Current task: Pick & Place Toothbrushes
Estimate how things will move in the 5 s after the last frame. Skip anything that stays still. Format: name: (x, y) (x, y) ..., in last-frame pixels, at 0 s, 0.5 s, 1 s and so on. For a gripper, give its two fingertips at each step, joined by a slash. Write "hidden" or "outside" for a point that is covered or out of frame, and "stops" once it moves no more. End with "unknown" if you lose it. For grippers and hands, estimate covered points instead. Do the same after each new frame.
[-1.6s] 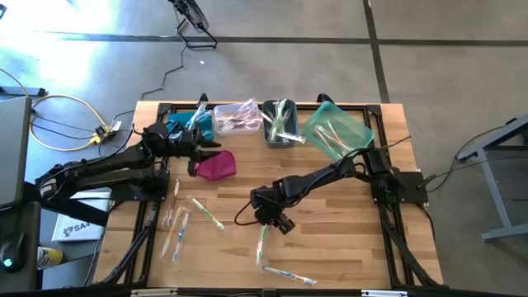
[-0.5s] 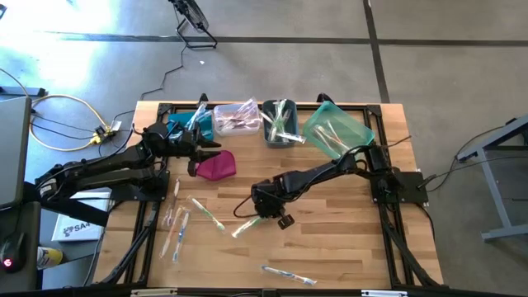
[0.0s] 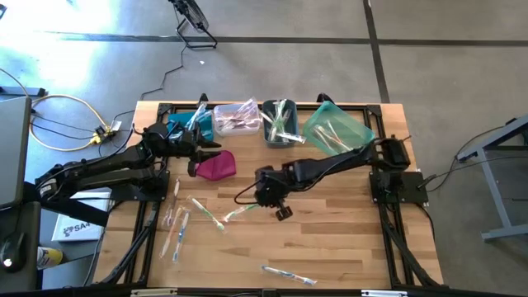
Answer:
wrapped green toothbrush: (246, 209) (253, 170) (259, 131) (268, 104) (272, 107) (274, 117) stops
robot's right gripper: (264, 204)/(263, 202) (269, 172)/(269, 170) (275, 143)/(276, 141) (283, 113)/(284, 112) (281, 118)/(282, 116) (282, 123)/(283, 122) (282, 126)/(284, 125) (287, 123)/(292, 119) (284, 127)/(289, 123) (285, 124)/(288, 122) (288, 121)/(288, 121)

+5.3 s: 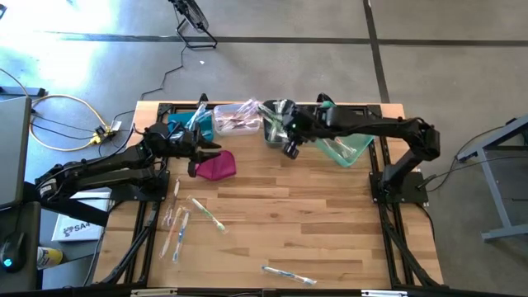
robot's right gripper: (290, 133)/(290, 133) (288, 160)/(288, 160) (291, 193)/(291, 193) (302, 228)/(302, 228) (297, 263)/(297, 263) (286, 269)/(286, 269) (279, 285)/(279, 285) (301, 268)/(301, 268) (295, 271)/(298, 263) (294, 277)/(296, 268) (294, 278)/(296, 269)

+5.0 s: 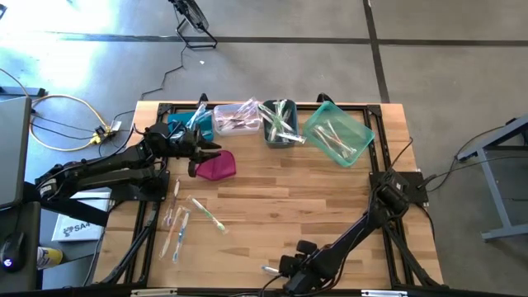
wrapped blue toothbrush: (289, 275) (290, 274) (292, 266) (290, 250) (298, 218) (312, 185) (321, 164) (304, 162) (275, 156) (260, 158) (258, 163)
robot's left gripper: (222, 148)/(221, 154) (222, 148)/(221, 154) (222, 148)/(221, 154) (222, 148)/(221, 154) (222, 148)/(221, 154) (222, 148)/(221, 154) (221, 144)/(221, 151) (222, 147)/(221, 154) (223, 148)/(222, 154) (235, 147)/(234, 153) (250, 153)/(249, 159)
robot's right gripper: (294, 277)/(296, 269) (294, 277)/(296, 269) (296, 262)/(296, 261) (295, 253)/(295, 253) (300, 222)/(300, 222) (326, 182)/(326, 182) (331, 168)/(331, 168) (313, 163)/(313, 163) (279, 158)/(279, 158) (265, 161)/(265, 161) (263, 167)/(263, 166)

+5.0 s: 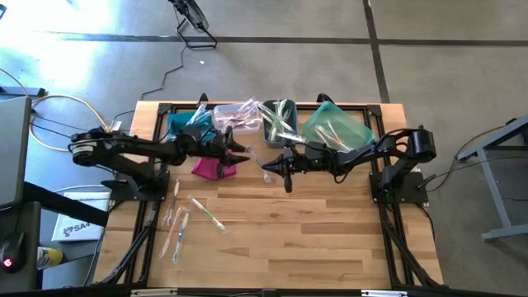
wrapped blue toothbrush: (258, 163) (259, 165) (259, 163) (259, 163) (258, 163) (258, 163) (258, 163) (253, 154) (236, 139) (218, 134) (205, 132)
robot's left gripper: (251, 152)/(250, 159) (257, 154)/(256, 160) (256, 158)/(254, 164) (260, 157)/(258, 163) (264, 159)/(263, 165) (264, 161)/(263, 163) (263, 162)/(263, 163) (260, 151)/(260, 152) (244, 133)/(244, 134) (213, 130)/(213, 132) (197, 126)/(198, 127)

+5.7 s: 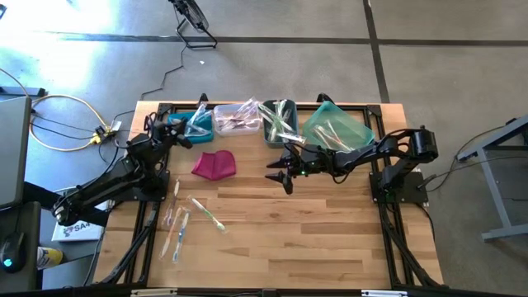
robot's left gripper: (186, 118)/(187, 118) (184, 121)/(185, 121) (181, 120)/(182, 120) (181, 122)/(187, 123) (167, 106)/(177, 108) (175, 110)/(183, 113) (192, 121)/(197, 124) (206, 138)/(206, 139) (210, 151)/(210, 152) (208, 160)/(208, 160) (211, 168)/(212, 168)

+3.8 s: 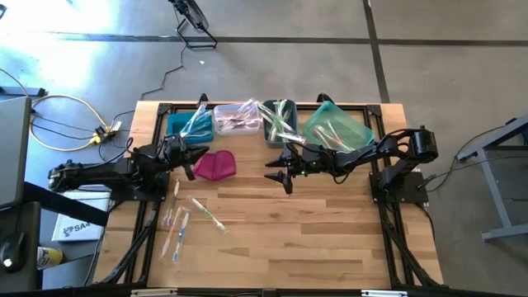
robot's left gripper: (209, 147)/(209, 147) (209, 157)/(209, 157) (209, 164)/(209, 164) (216, 171)/(216, 171) (221, 185)/(221, 185) (215, 189)/(215, 190) (214, 190)/(214, 193) (215, 186)/(215, 198) (215, 194)/(213, 206) (211, 205)/(207, 216) (208, 208)/(204, 218)

